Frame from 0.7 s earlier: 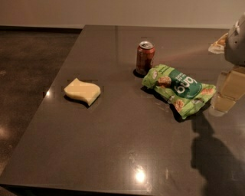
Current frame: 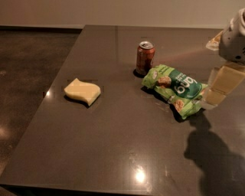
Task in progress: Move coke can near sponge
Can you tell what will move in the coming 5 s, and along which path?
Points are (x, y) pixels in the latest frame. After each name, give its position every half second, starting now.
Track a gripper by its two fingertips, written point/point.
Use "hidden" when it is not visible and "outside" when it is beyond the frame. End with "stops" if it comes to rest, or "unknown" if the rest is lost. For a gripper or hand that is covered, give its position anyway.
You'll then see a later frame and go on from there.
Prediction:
red coke can: (145, 58) (145, 58) (145, 58) (145, 58) (145, 58) (145, 58) (144, 58) (138, 58) (124, 60) (111, 62) (102, 66)
robot gripper: (207, 106)/(207, 46) (185, 88)/(201, 40) (167, 75)/(189, 37) (150, 67)/(175, 35) (140, 64)/(163, 36) (133, 62)/(155, 38) (132, 59)/(146, 44) (129, 58)/(136, 49) (114, 59)/(122, 50) (101, 62)/(109, 53) (92, 66)/(100, 56)

